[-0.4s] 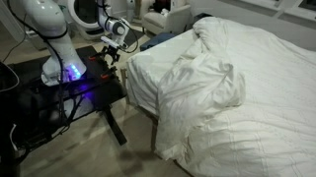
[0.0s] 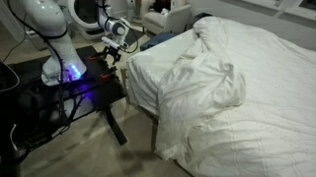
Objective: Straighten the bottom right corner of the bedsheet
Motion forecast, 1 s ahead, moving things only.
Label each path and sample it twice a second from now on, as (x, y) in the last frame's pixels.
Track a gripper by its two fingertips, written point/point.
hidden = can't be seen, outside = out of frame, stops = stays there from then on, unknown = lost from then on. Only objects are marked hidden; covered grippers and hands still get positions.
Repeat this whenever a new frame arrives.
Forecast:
gripper: (113, 65)/(105, 59) (124, 58)/(116, 54) (133, 50)/(126, 46)

